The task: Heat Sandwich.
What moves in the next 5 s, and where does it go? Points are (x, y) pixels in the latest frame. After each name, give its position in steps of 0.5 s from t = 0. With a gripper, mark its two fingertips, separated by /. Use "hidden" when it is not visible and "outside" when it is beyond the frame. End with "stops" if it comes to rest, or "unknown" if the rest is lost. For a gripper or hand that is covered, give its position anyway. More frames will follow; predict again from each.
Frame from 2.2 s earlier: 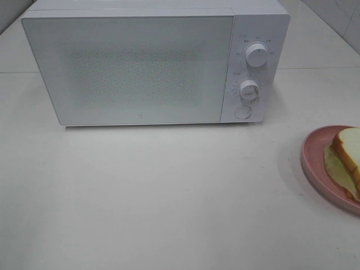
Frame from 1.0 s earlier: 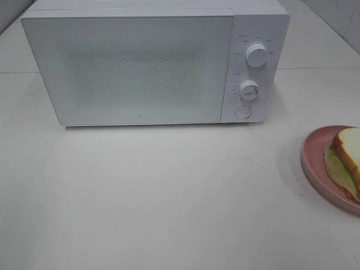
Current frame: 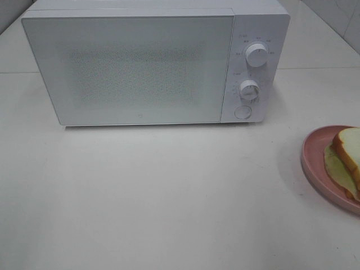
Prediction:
black robot gripper: outside outside (335, 51)/(339, 49) (308, 69)/(312, 68) (285, 81)/(289, 80) (265, 103)/(269, 102) (258, 108)/(262, 107) (264, 101)/(267, 99) (275, 103)/(276, 100) (272, 126)/(273, 123) (263, 129)/(263, 125)

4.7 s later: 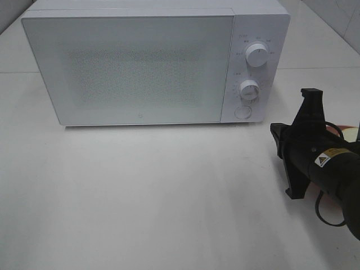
white microwave door: (134, 70) (134, 70) (134, 70) (134, 70) (134, 70) (134, 70) (132, 77) (116, 99) (84, 122) (80, 124) (80, 124)
black robot gripper: (271, 128)/(272, 125) (257, 129)/(258, 125) (241, 130)/(241, 127) (245, 116)/(246, 114) (242, 115)/(243, 112) (241, 113)/(242, 111) stops

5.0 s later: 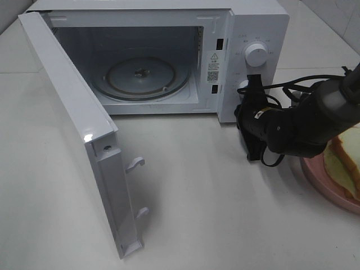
black robot gripper: (239, 113)/(240, 110) (240, 117)/(241, 114) (240, 121)/(242, 117) (243, 138)/(246, 135) (261, 155)/(265, 152) (289, 165)/(293, 164) (308, 153)/(316, 151) (301, 161)/(342, 150) (295, 171)/(350, 158) (290, 181)/(341, 170) (286, 186)/(334, 175)

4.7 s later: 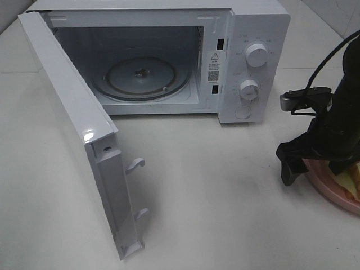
pink plate with sandwich: (355, 169) (355, 169) (355, 169) (355, 169) (356, 168) (358, 165) (359, 158) (359, 153) (359, 156) (353, 163) (337, 170)
black robot gripper: (287, 185)/(336, 174) (286, 186)/(332, 176) (289, 186)/(326, 177) (306, 182)/(312, 177) (308, 181)/(314, 177) (315, 180)/(320, 176) (326, 177)/(331, 172) (332, 175)/(338, 170) (340, 180)/(345, 175) (343, 185)/(347, 178) (336, 180)/(340, 173)

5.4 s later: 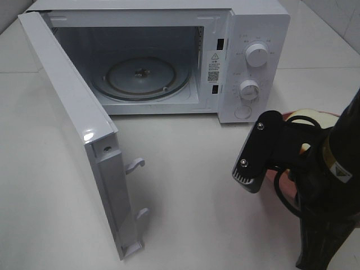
pink plate with sandwich: (318, 167) (279, 153) (247, 140) (228, 133) (214, 139) (215, 141) (205, 137) (180, 118) (160, 113) (156, 106) (148, 99)
black robot gripper: (328, 159)/(332, 152) (307, 125)/(310, 116) (272, 119)/(274, 110) (253, 112)/(255, 104) (236, 120)/(239, 112) (242, 118)/(244, 110) (235, 110)/(238, 103) (208, 89)/(210, 81) (183, 83)/(186, 75) (180, 78)/(183, 70) (172, 71)/(174, 63)

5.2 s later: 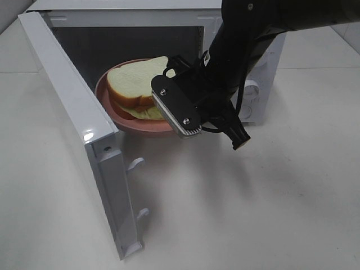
pink plate with sandwich: (145, 97) (141, 91) (137, 84) (135, 79) (139, 75) (139, 75) (142, 73) stops
black robot gripper: (168, 69)/(171, 61) (161, 63)/(163, 55) (153, 57)/(156, 50) (147, 52)/(150, 45) (146, 51)/(149, 43) (144, 52)/(147, 45) (148, 49)/(151, 42) (152, 44)/(155, 37) (145, 45)/(162, 35) (144, 43)/(176, 35) (154, 43)/(187, 37)

